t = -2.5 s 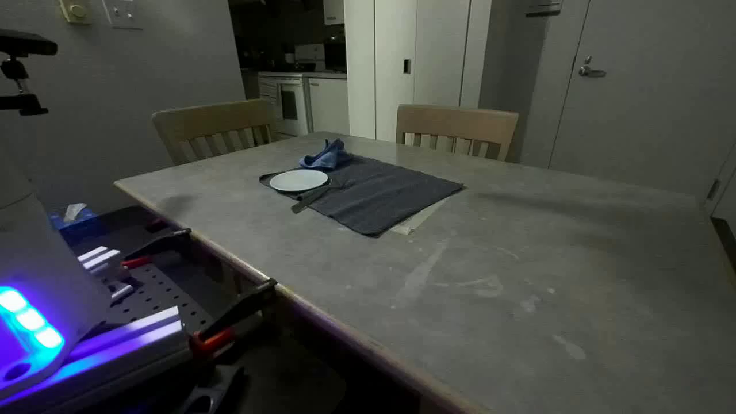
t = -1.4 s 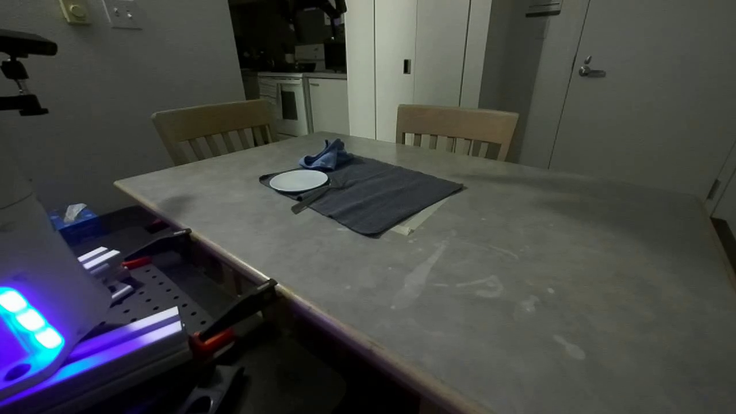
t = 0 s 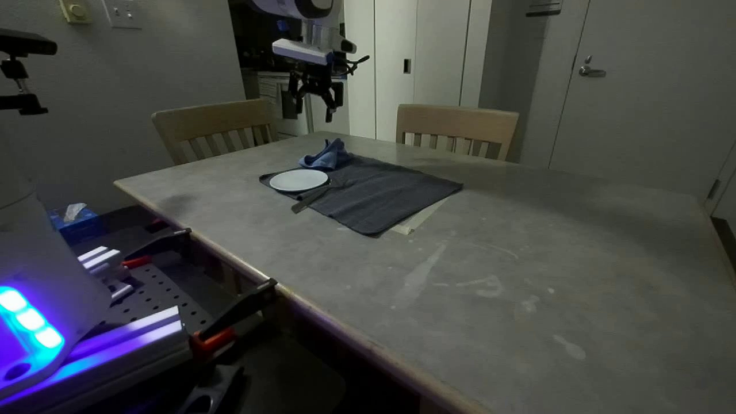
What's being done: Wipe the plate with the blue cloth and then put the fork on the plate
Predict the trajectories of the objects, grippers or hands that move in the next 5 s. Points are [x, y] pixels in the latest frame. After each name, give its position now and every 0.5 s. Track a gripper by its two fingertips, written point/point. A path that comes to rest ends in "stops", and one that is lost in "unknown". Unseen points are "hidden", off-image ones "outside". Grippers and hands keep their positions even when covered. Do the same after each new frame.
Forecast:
blue cloth: [325, 156] [325, 156] [325, 156] [325, 156] [325, 156] [325, 156] [325, 156] [325, 156] [322, 152] [311, 144] [303, 140]
gripper: [328, 121]/[301, 114] [332, 121]/[305, 114] [337, 128]/[310, 122] [343, 147]/[318, 140] [344, 155]/[319, 147] [342, 157]/[321, 150] [341, 161]/[319, 153] [334, 163]/[326, 160] [327, 155]/[324, 154] [315, 151]/[312, 149] [304, 138]/[302, 137]

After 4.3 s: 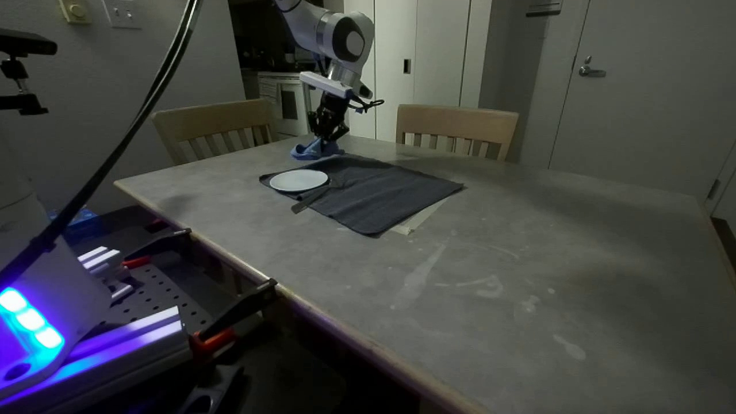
blue cloth: [316, 148] [304, 139] [301, 144] [299, 150] [297, 156] [296, 166] [294, 173] stops
gripper: [321, 152]/[318, 151] [310, 143]/[307, 142] [299, 141]/[296, 139] [301, 151]/[299, 150] [304, 160]/[301, 158] [300, 168]/[297, 166] [300, 177]/[298, 176] [293, 181]/[291, 179] [293, 182]/[291, 180] [302, 182]/[300, 180] [300, 180]/[298, 178]

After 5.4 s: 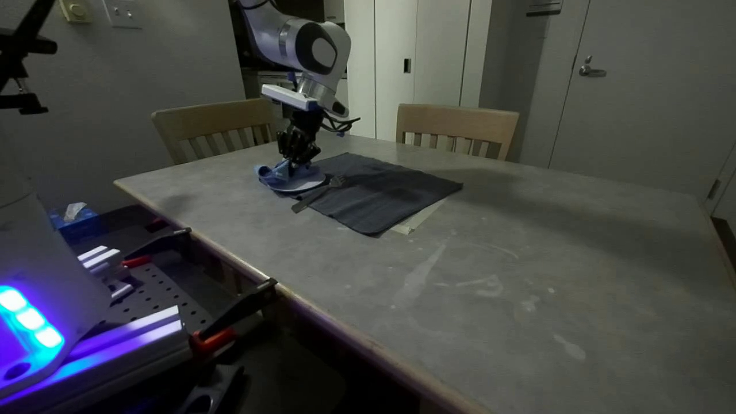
blue cloth: [287, 175] [295, 178] [304, 181] [305, 180] [305, 177] [305, 175] [304, 173] [291, 163] [281, 153] [280, 156] [289, 168]
gripper: [289, 176]/[286, 175] [298, 180]/[296, 179] [306, 182]/[304, 181] [311, 184]/[309, 183] [301, 178]/[298, 177] [305, 177]/[303, 176] [310, 178]/[307, 177] [295, 165]/[293, 164] [287, 153]/[285, 152] [286, 159]/[284, 158] [291, 170]/[289, 169]

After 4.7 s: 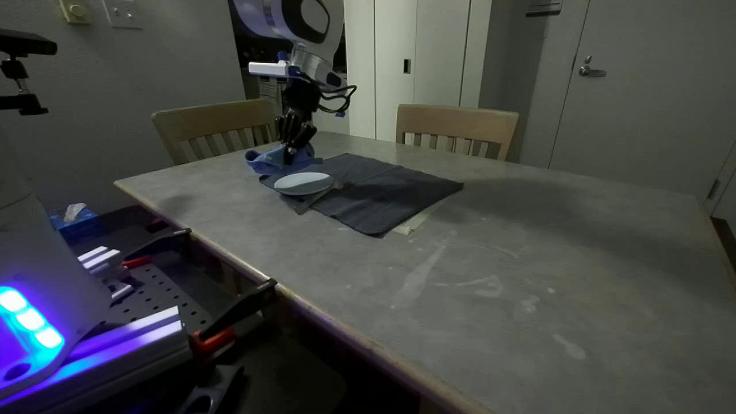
blue cloth: [282, 161] [295, 174] [308, 179] [304, 173] [311, 175] [320, 176] [305, 174] [307, 175] [308, 173] [302, 164] [315, 145]
gripper: [288, 164]/[285, 163] [300, 175]/[298, 174] [311, 179]/[309, 178] [303, 173]/[301, 172] [313, 176]/[311, 175] [323, 179]/[321, 178] [306, 175]/[304, 174] [312, 177]/[309, 176] [310, 176]/[308, 175] [303, 169]/[301, 168] [319, 147]/[316, 146]

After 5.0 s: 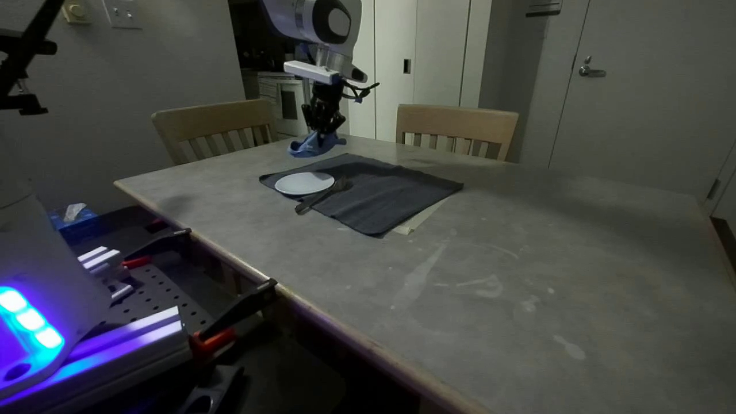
blue cloth: [315, 145] [325, 141] [335, 144] [339, 152] stops
gripper: [319, 147]/[316, 146] [324, 138]/[322, 137] [340, 142]/[337, 141] [342, 158]/[339, 157] [346, 153]/[331, 148] [348, 137]/[322, 132] [351, 135]/[324, 132] [358, 137]/[329, 137] [364, 157]/[334, 158] [360, 169]/[329, 169] [360, 168]/[329, 168]

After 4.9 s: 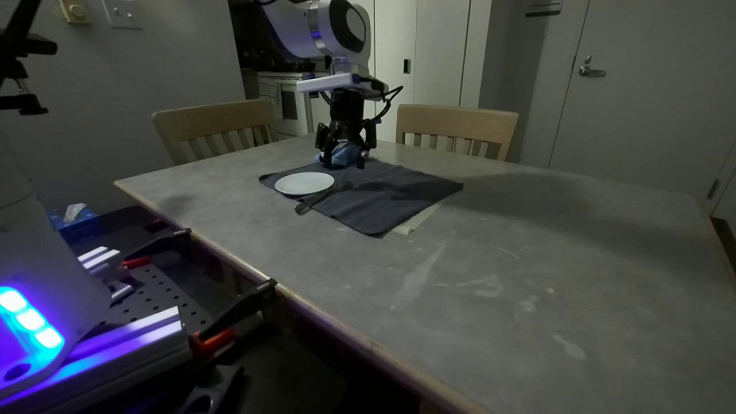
gripper: [360, 168]/[329, 168] [359, 172]/[328, 171] [349, 186]/[320, 182] [345, 195]/[316, 191] [343, 189]/[312, 187] [335, 193]/[302, 190] [334, 194]/[300, 190] [341, 191]/[310, 187] [350, 192]/[320, 188] [350, 198]/[320, 194] [348, 203]/[318, 198]

